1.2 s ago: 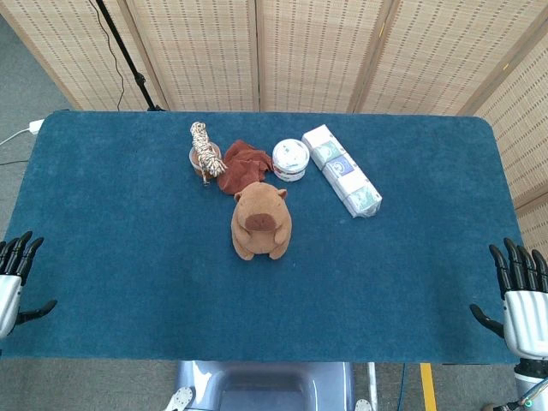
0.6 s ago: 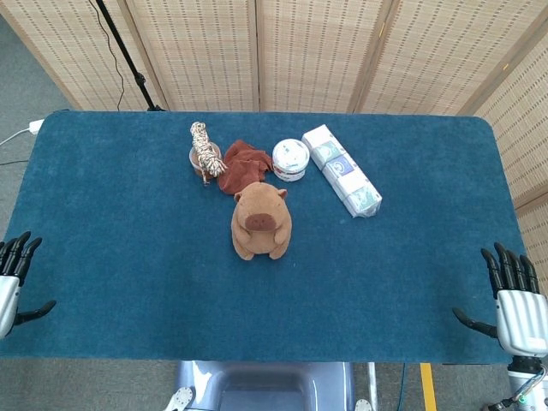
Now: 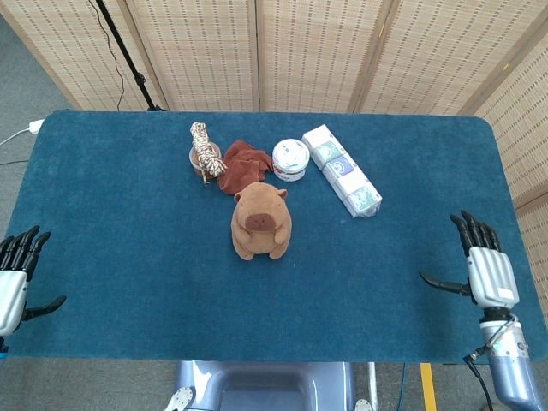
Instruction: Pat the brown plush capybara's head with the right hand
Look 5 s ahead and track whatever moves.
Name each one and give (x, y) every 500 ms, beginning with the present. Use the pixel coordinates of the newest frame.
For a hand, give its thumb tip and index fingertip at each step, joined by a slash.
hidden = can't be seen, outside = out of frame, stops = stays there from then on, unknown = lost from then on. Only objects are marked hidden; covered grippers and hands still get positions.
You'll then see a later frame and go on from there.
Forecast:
left robot hand: (65, 297)/(50, 232) (62, 297)/(44, 232) (56, 297)/(35, 232) (53, 297)/(29, 232) (51, 297)/(26, 233) (46, 298)/(18, 234) (42, 299)/(12, 235) (39, 299)/(7, 235) (36, 300)/(3, 235) (36, 301)/(2, 236) (41, 303)/(11, 238)
right robot hand: (420, 272)/(451, 216) (372, 223)/(399, 170) (324, 195)/(350, 145) (279, 195)/(305, 146) (241, 202)/(266, 153) (229, 202)/(254, 157) (222, 205)/(247, 161) (220, 208)/(245, 163) (226, 209)/(250, 164) (217, 203)/(241, 154) (252, 185)/(279, 130)

